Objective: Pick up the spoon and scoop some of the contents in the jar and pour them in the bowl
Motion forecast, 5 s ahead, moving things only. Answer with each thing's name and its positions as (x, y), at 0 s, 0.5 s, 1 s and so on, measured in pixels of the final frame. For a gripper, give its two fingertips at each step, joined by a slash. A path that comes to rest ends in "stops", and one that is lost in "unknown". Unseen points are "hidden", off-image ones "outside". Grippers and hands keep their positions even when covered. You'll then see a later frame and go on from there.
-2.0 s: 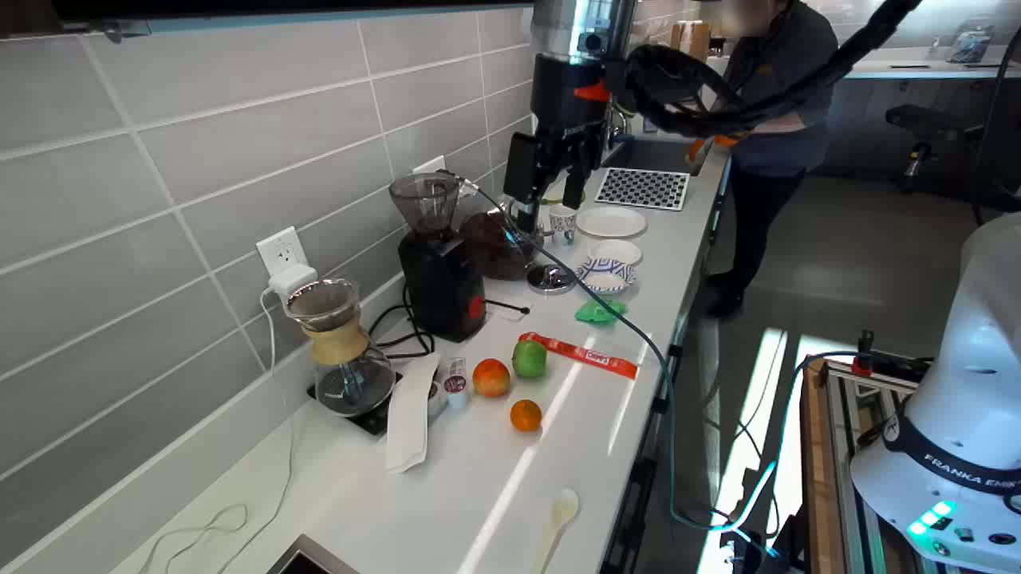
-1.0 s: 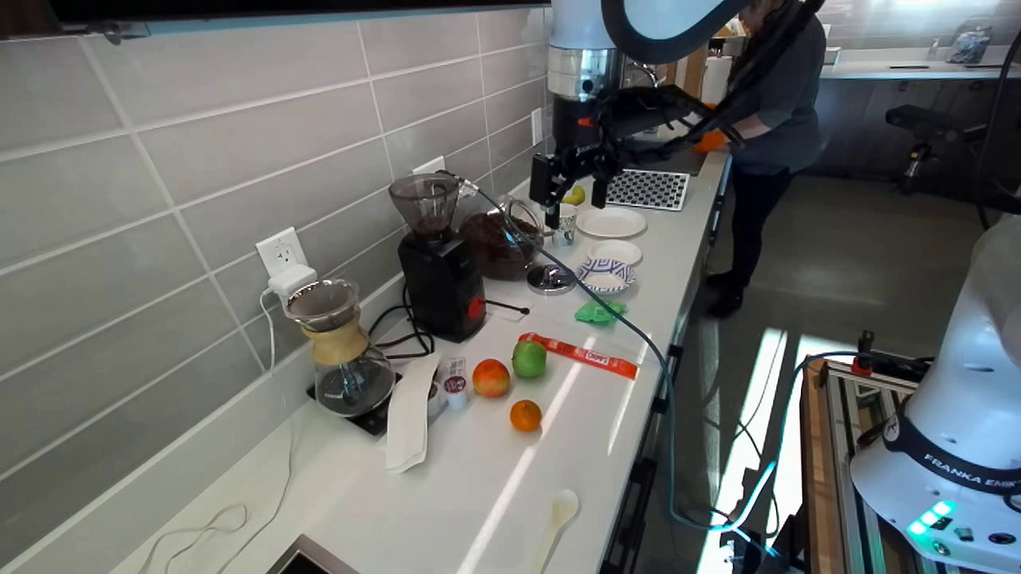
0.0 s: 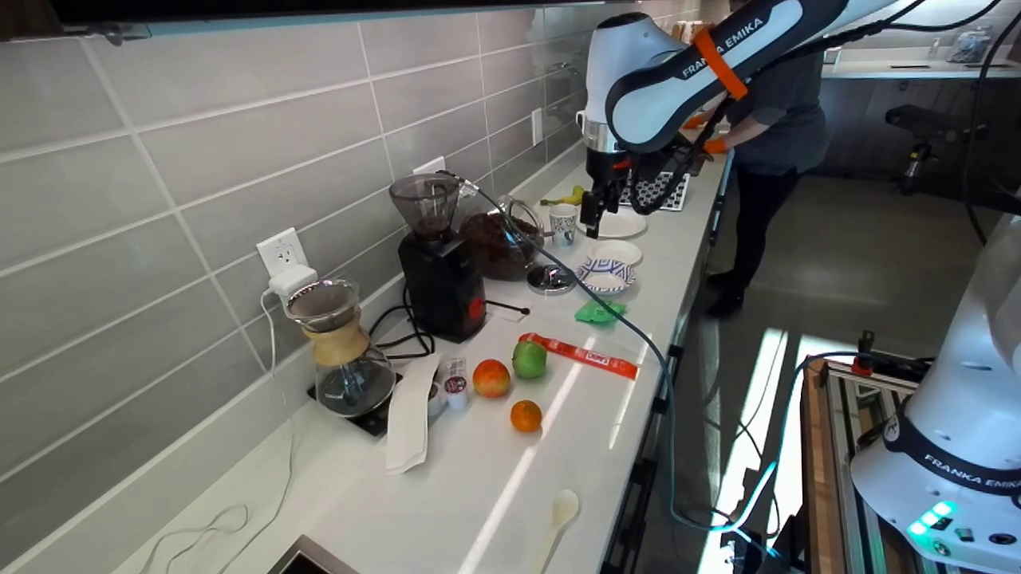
gripper: (611, 211)/(593, 235) (613, 211)/(596, 235) (611, 205)/(594, 228) (594, 200)/(584, 224) (577, 205)/(569, 230) (565, 203)/(558, 230) (561, 204)/(555, 235) (559, 215)/(553, 247) (560, 216)/(552, 248) (557, 215)/(548, 245) (551, 215)/(545, 242)

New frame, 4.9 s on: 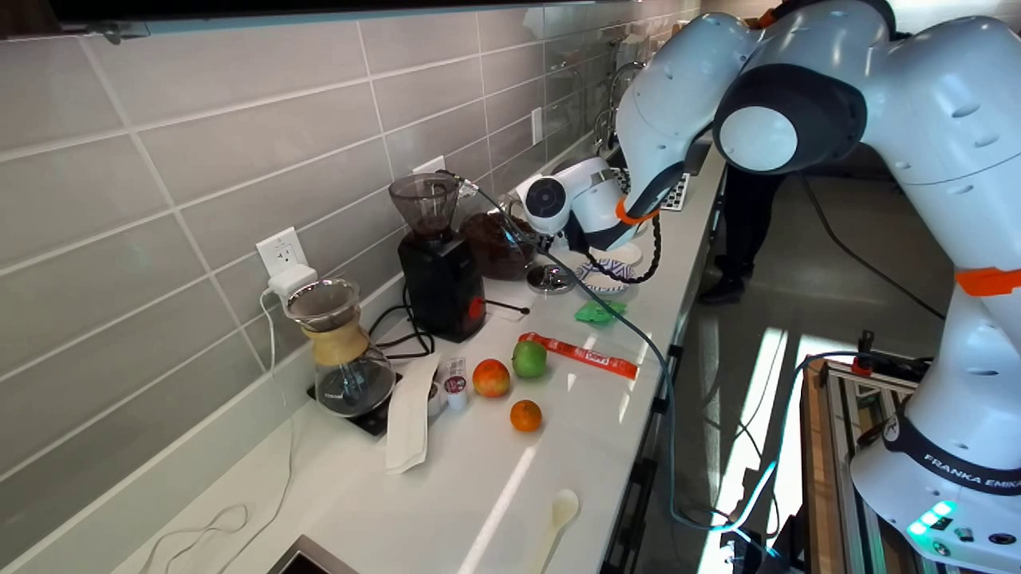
gripper: (553, 214)/(546, 243) (547, 222)/(544, 239) (546, 226)/(544, 239) (546, 234)/(546, 236) (545, 228)/(545, 229) (539, 224)/(539, 225) (543, 229)/(543, 230) stops

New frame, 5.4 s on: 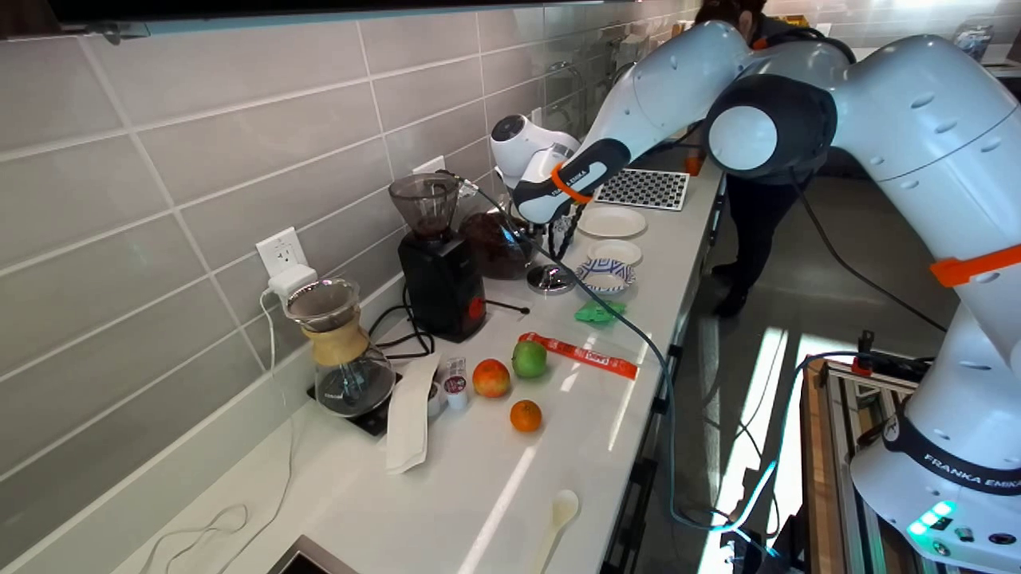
gripper: (543, 230)/(543, 231) (536, 230)/(536, 231) (539, 228)/(539, 229) (541, 226)/(540, 227) (540, 223)/(539, 225) (540, 223)/(540, 225) (540, 221)/(540, 222) (541, 224)/(541, 225) (545, 220)/(545, 221) (561, 217)/(561, 218) (582, 214)/(582, 216)

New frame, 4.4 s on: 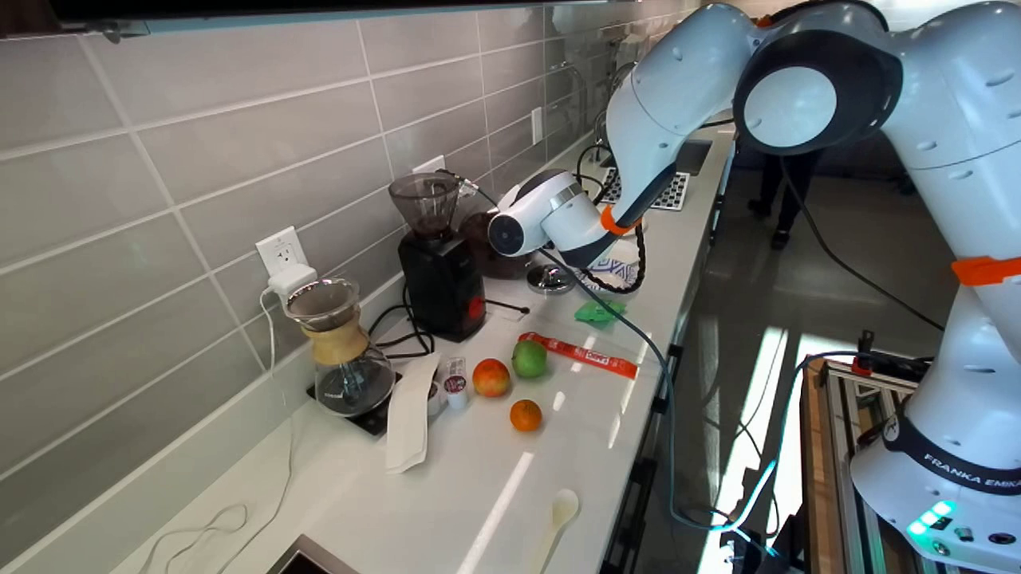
metal spoon: hidden hidden (525, 238) (527, 239) (529, 239) (530, 239) hidden (582, 248) (602, 258) (608, 262) (613, 262)
gripper: (558, 217)/(558, 218) (578, 214)/(577, 216) (602, 219)/(601, 220) (627, 227)/(627, 229) (642, 248)/(642, 249) (645, 254)/(645, 255) (643, 256)/(642, 258) (640, 259)/(640, 260) stops

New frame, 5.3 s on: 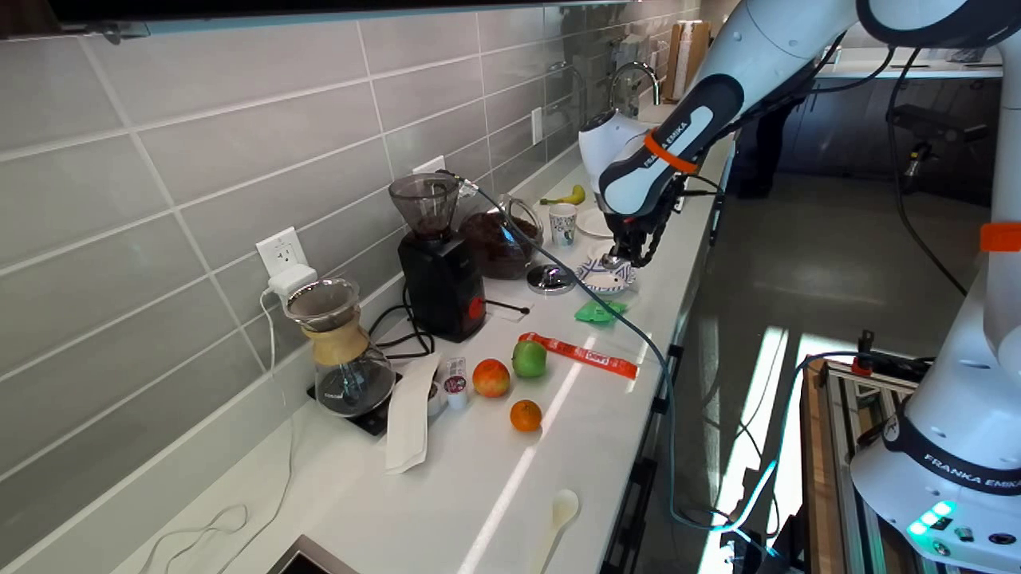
metal spoon: (616, 262) (619, 262) (618, 261) (617, 260) (613, 259) (611, 258) (612, 255) (613, 251) (615, 249) (605, 240) (591, 223)
gripper: (638, 263)/(637, 265) (639, 265)/(638, 266) (640, 264)/(639, 264) (637, 266)/(636, 266) (631, 266)/(630, 267) (628, 265)/(627, 265) (629, 263)/(628, 263) (629, 260)/(628, 260) (630, 260)/(629, 260) (623, 247)/(622, 248) (609, 229)/(609, 230)

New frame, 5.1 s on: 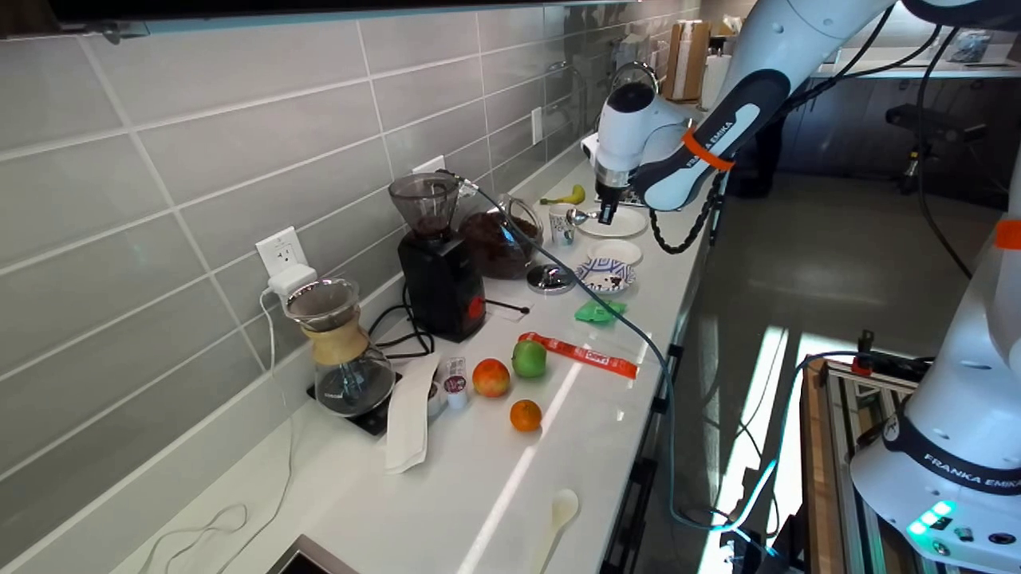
metal spoon: (587, 218) (571, 201) (568, 204) (561, 211) (555, 218) (547, 225) (537, 230) (530, 234) stops
gripper: (606, 220)/(605, 221) (588, 197)/(588, 199) (585, 198)/(585, 199) (576, 202)/(577, 203) (570, 208)/(570, 209) (560, 214)/(560, 215) (549, 221)/(550, 223) (543, 223)/(544, 224) (543, 225)/(545, 231) (539, 212)/(547, 237) (546, 211)/(555, 242)

